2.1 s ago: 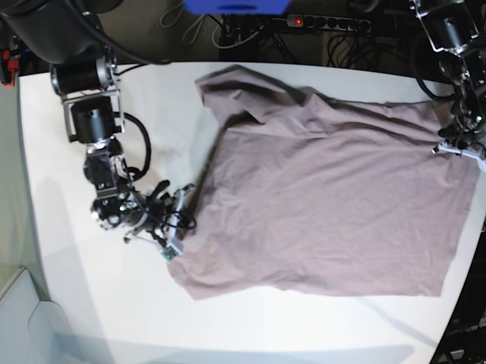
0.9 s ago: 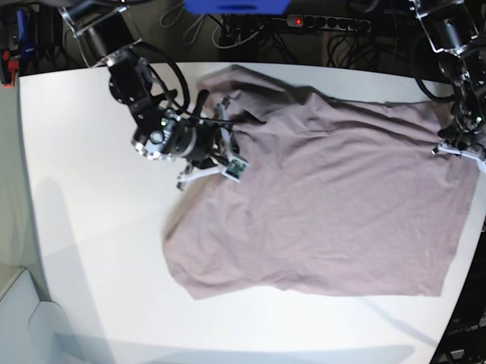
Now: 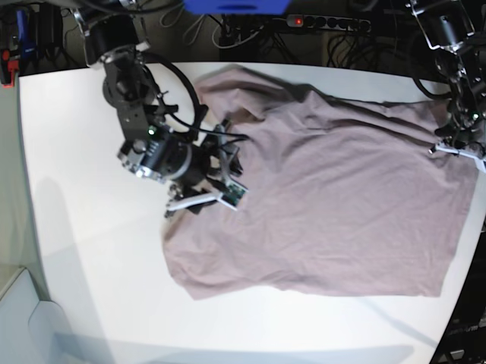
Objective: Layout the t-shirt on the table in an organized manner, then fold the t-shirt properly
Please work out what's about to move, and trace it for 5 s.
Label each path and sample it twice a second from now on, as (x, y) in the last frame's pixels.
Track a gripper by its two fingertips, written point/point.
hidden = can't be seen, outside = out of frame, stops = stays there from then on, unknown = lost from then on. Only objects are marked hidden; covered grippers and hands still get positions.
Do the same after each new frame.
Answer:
mauve t-shirt: (323, 193) (323, 193) (323, 193) (327, 194) (339, 196) (342, 194) (342, 192) (342, 192) (342, 192) (342, 192) (335, 190)
robot's left gripper: (455, 146)/(450, 149) (454, 146)/(449, 150) (454, 146)/(449, 150) (451, 146)/(446, 150) (440, 140)/(435, 143) (436, 126)/(431, 129) (440, 134)/(435, 137) stops
robot's right gripper: (234, 170)/(219, 194) (244, 126)/(229, 148) (253, 118)/(241, 137) (254, 148)/(253, 150) (344, 145)/(344, 147) (342, 147)/(337, 172) (230, 177)/(219, 199) (223, 161)/(211, 179) (234, 164)/(222, 182) (254, 179)/(251, 184) (180, 197)/(179, 200)

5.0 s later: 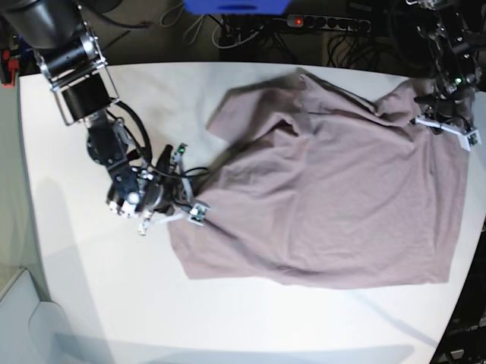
mauve t-shirt: (336, 190) (322, 187) (298, 187) (299, 187) (303, 186) (338, 183) stops
robot's left gripper: (440, 130)/(434, 133) (441, 131)/(435, 134) (466, 127)/(461, 130) (397, 189)/(391, 193) (372, 168)/(372, 168) (418, 160)/(417, 160) (419, 159)/(419, 159) stops
robot's right gripper: (182, 194)/(181, 197) (162, 264)/(160, 268) (142, 298)/(141, 301) (189, 254)/(187, 258) (198, 255)/(196, 259) (182, 295)/(180, 298) (202, 275)/(199, 282) (191, 231)/(178, 259) (205, 177)/(190, 202) (208, 186)/(190, 208) (215, 188)/(198, 210)

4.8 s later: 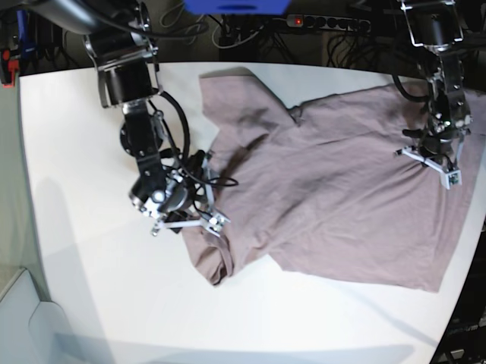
mauve t-shirt: (339, 183) (339, 183) (338, 183) (326, 172) (310, 158) stops
robot's left gripper: (421, 157)/(421, 157) (421, 157)/(421, 157) (421, 157)/(421, 157) (413, 154)/(413, 154) (396, 168)/(396, 168) (419, 160)/(419, 160) (417, 143)/(417, 143) (419, 137)/(419, 137) stops
robot's right gripper: (207, 188)/(190, 210) (222, 186)/(205, 208) (226, 172)/(209, 193) (175, 144)/(158, 167) (154, 94)/(138, 118) (123, 150)/(100, 171) (129, 193)/(108, 211) (154, 238)/(132, 255) (183, 213)/(167, 226) (158, 223)/(157, 224) (143, 144)/(142, 145)

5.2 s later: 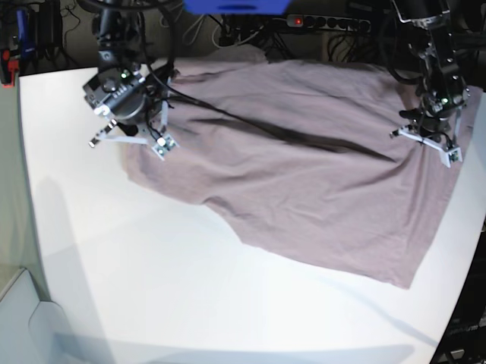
robot's left gripper: (419, 140)/(419, 140) (419, 141)/(419, 141) (419, 142)/(419, 142) (419, 141)/(418, 141) (419, 141)/(418, 141) (419, 141)/(418, 141) (416, 155)/(415, 156) stops
robot's right gripper: (149, 120)/(148, 121) (158, 89)/(148, 103) (82, 144)/(62, 162) (164, 188)/(145, 207) (192, 174)/(175, 192) (176, 222)/(174, 224) (208, 292)/(206, 294) (224, 185)/(222, 187) (194, 174)/(181, 207) (202, 195)/(181, 223) (194, 197)/(168, 218)

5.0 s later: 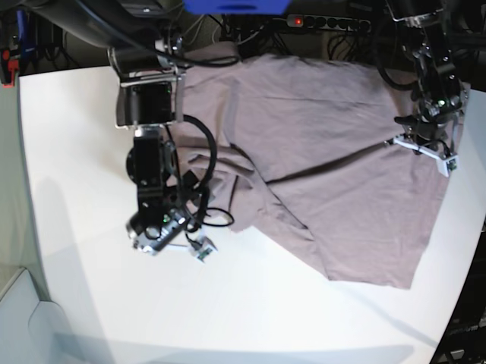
mauve t-shirt: (309, 156) (309, 156) (308, 157) (304, 162) (300, 166) (294, 174) (292, 176) (292, 174) (292, 174) (301, 171) (304, 170)
robot's left gripper: (415, 152)/(415, 152) (415, 152)/(415, 152) (415, 152)/(415, 152) (415, 150)/(415, 150) (416, 137)/(416, 137) (434, 131)/(434, 131) (439, 134)/(439, 134) (463, 186)/(462, 186) (422, 206)/(422, 206) (452, 182)/(452, 182) (463, 171)/(463, 172)
robot's right gripper: (193, 198)/(168, 220) (211, 212)/(184, 234) (234, 185)/(210, 204) (229, 225)/(228, 226) (223, 315)/(222, 315) outside (203, 362)/outside (189, 321)/(180, 324) (188, 254)/(187, 254) (187, 223)/(186, 223) (170, 208)/(170, 208)

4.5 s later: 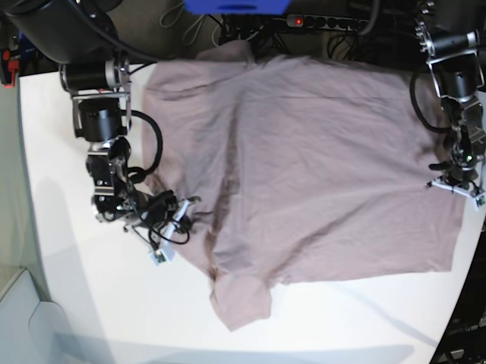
mauve t-shirt: (301, 171) (304, 170) (307, 169) (310, 168) (302, 168) (281, 169) (259, 169) (262, 170) (276, 175) (276, 181) (254, 192)
robot's left gripper: (452, 182)/(452, 182) (463, 171)/(463, 172) (458, 185)/(458, 185) (459, 153)/(459, 153) (472, 136)/(472, 136) (465, 124)/(465, 124) (458, 124)/(458, 124) (417, 131)/(416, 131) (440, 166)/(440, 166) (437, 163)/(436, 163) (426, 130)/(426, 130)
robot's right gripper: (187, 223)/(186, 223) (170, 208)/(170, 208) (168, 196)/(168, 196) (223, 198)/(223, 198) (190, 236)/(190, 236) (148, 250)/(147, 250) (104, 291)/(104, 291) (156, 248)/(156, 248) (168, 199)/(168, 199) (172, 234)/(171, 234) (133, 280)/(132, 280)

